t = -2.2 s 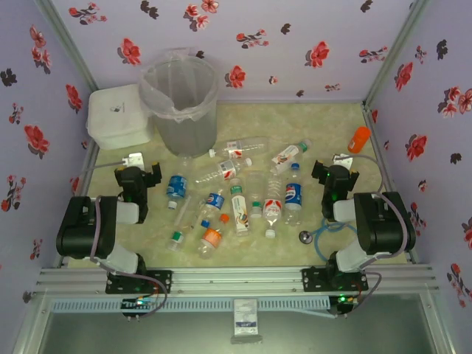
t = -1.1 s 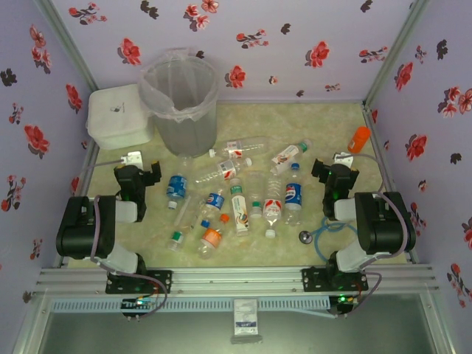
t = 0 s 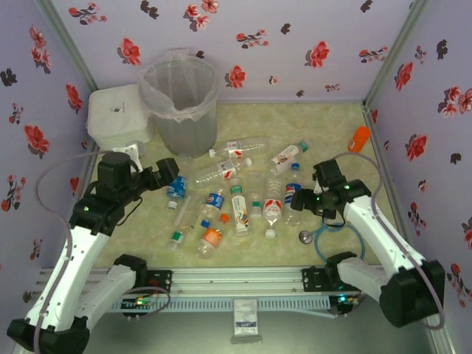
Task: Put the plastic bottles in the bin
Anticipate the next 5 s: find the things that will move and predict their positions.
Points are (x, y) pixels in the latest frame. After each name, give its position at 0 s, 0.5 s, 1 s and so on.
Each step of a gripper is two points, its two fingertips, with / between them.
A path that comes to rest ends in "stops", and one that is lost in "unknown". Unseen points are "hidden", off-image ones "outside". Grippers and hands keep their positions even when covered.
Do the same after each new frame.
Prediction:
large Pepsi bottle: (294, 195) (278, 191) (262, 187) (249, 183) (238, 168) (207, 109) (179, 82) (185, 97) (185, 105) (184, 110) (183, 114)
robot's left gripper: (150, 171)/(174, 163) (160, 171)/(182, 162) (187, 162)/(204, 154) (224, 161)/(242, 156) (232, 156)/(242, 152) (192, 86)/(203, 83) (156, 52)/(168, 48) (179, 86)/(191, 85) (175, 93)/(198, 93) (157, 69)/(186, 70) (145, 146)/(172, 143)
robot's right gripper: (296, 205)/(317, 210) (288, 209)/(304, 213) (284, 195)/(296, 196) (250, 207)/(259, 202) (245, 200)/(253, 195) (254, 189)/(278, 179) (279, 190)/(306, 184) (286, 191)/(314, 188) (286, 200)/(313, 201) (268, 211)/(291, 213) (264, 213)/(283, 215)

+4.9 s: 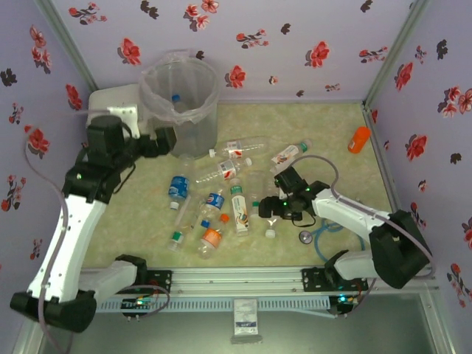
red-label water bottle: (273, 205) (279, 206) (260, 193) (240, 193) (238, 189) (239, 181) (207, 122) (167, 75) (170, 88) hidden hidden
robot's left gripper: (142, 131)/(171, 129) (157, 161)/(179, 155) (211, 166)/(231, 163) (226, 164)/(242, 163) (229, 163)/(240, 162) (229, 155)/(240, 154) (178, 83)/(191, 81) (143, 48)/(157, 43) (153, 63)/(167, 61) (148, 63)/(178, 61) (128, 105)/(162, 105)
robot's right gripper: (263, 213)/(284, 215) (272, 214)/(285, 214) (255, 210)/(265, 206) (239, 209)/(246, 203) (237, 208)/(246, 201) (244, 209)/(264, 194) (272, 194)/(297, 188) (277, 190)/(304, 186) (278, 188)/(304, 186) (278, 183)/(303, 183) (289, 174)/(313, 181)

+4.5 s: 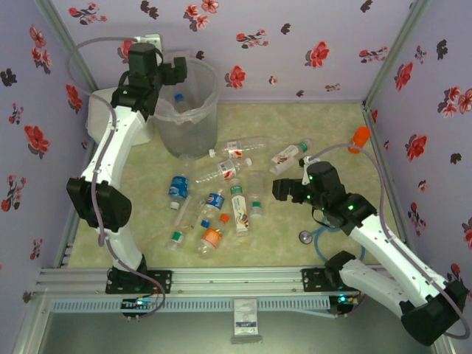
white-label tea bottle: (288, 156) (288, 156) (288, 156) (291, 157) (296, 157) (299, 159) (289, 164) (260, 169) (226, 173) (213, 142) (180, 85)
robot's left gripper: (148, 64)/(178, 61) (128, 103)/(163, 103) (160, 163)/(186, 162) (165, 156)/(191, 156) (168, 146)/(194, 146) (170, 139)/(195, 137) (177, 138)/(200, 134) (205, 145)/(225, 142) (217, 145)/(226, 143) (197, 99)/(207, 98) (159, 55)/(170, 52)
robot's right gripper: (277, 183)/(303, 183) (289, 174)/(313, 181) (282, 158)/(301, 174) (274, 159)/(292, 173) (281, 167)/(293, 176) (287, 174)/(299, 181) (281, 188)/(294, 191) (246, 195)/(257, 189) (231, 200)/(241, 190) (241, 186)/(263, 174) (276, 183)/(302, 182)

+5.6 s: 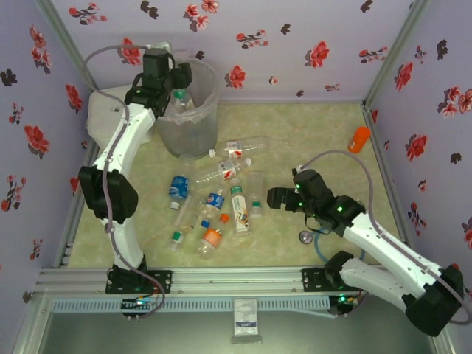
white-label tea bottle: (184, 106) (187, 113) (190, 116) stops
clear bottle with green neck band: (255, 194) (255, 194) (255, 194) (251, 187) (247, 181) (245, 180) (243, 179) (239, 178) (234, 176) (228, 168) (219, 137)
robot's left gripper: (166, 72)/(184, 68) (163, 80)/(189, 75) (144, 97)/(174, 93) (161, 158)/(188, 154) (166, 170)/(190, 164) (168, 168)/(191, 162) (170, 170)/(193, 163) (193, 160)/(211, 151) (215, 162)/(230, 156) (220, 158)/(230, 155) (195, 94)/(207, 90)
robot's right gripper: (272, 194)/(298, 195) (262, 195)/(286, 200) (259, 198)/(273, 200) (250, 187)/(261, 190) (255, 191)/(266, 194) (246, 191)/(265, 193) (245, 194)/(255, 194) (250, 194)/(258, 193) (234, 202)/(241, 198) (234, 200)/(241, 196) (246, 198)/(269, 188)

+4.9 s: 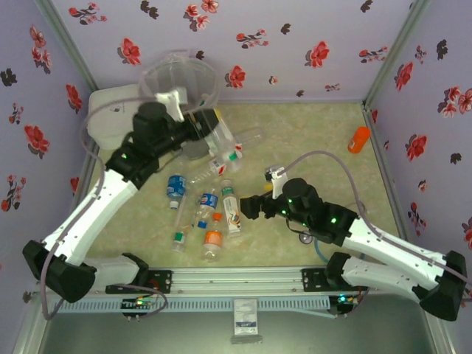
clear bottle with green neck band: (222, 139) (209, 126) (196, 112) (190, 106) (192, 110) (192, 112) stops
white-label tea bottle: (231, 209) (231, 209) (231, 209) (231, 209) (231, 209) (235, 205) (243, 199) (251, 192) (249, 186) (245, 185) (228, 158)
robot's left gripper: (206, 117)/(217, 114) (159, 58)/(173, 53) (173, 57)/(187, 55) (183, 92)/(197, 93) (169, 77)/(197, 78) (154, 112)/(182, 111) (170, 154)/(195, 152) (204, 157)/(220, 152) (236, 167)/(252, 165) (243, 164)/(250, 164) (238, 157)/(245, 156)
robot's right gripper: (242, 198)/(264, 188) (253, 200)/(277, 192) (260, 206)/(285, 199) (251, 204)/(277, 197) (235, 214)/(260, 208) (227, 219)/(246, 214) (231, 219)/(247, 214) (256, 209)/(266, 205) (250, 204)/(259, 199) (247, 204)/(257, 197) (246, 205)/(268, 192)

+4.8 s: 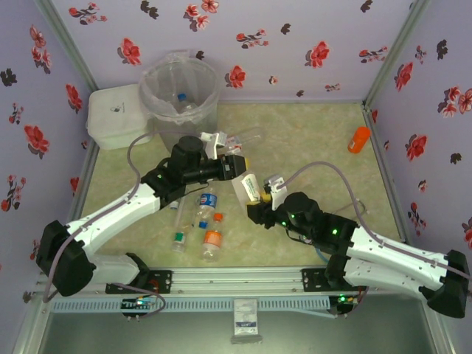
white-label tea bottle: (245, 184) (203, 120) (175, 78) (175, 87) (174, 99) (181, 105) (189, 108) (192, 107) stops
robot's left gripper: (242, 164)/(249, 163) (207, 110)/(216, 109) (159, 50)/(171, 48) (166, 62)/(177, 62) (168, 76)/(179, 78) (162, 84)/(186, 91) (144, 76)/(176, 82) (159, 139)/(188, 142) (168, 196)/(192, 194) (192, 234)/(217, 236) (201, 238)/(222, 240)
robot's right gripper: (247, 203)/(257, 197) (261, 201)/(287, 191) (269, 205)/(295, 196) (271, 207)/(298, 198) (269, 209)/(296, 199) (265, 209)/(291, 201) (261, 204)/(287, 201) (247, 208)/(265, 208) (221, 213)/(241, 215) (267, 194)/(291, 202) (273, 198)/(297, 205)

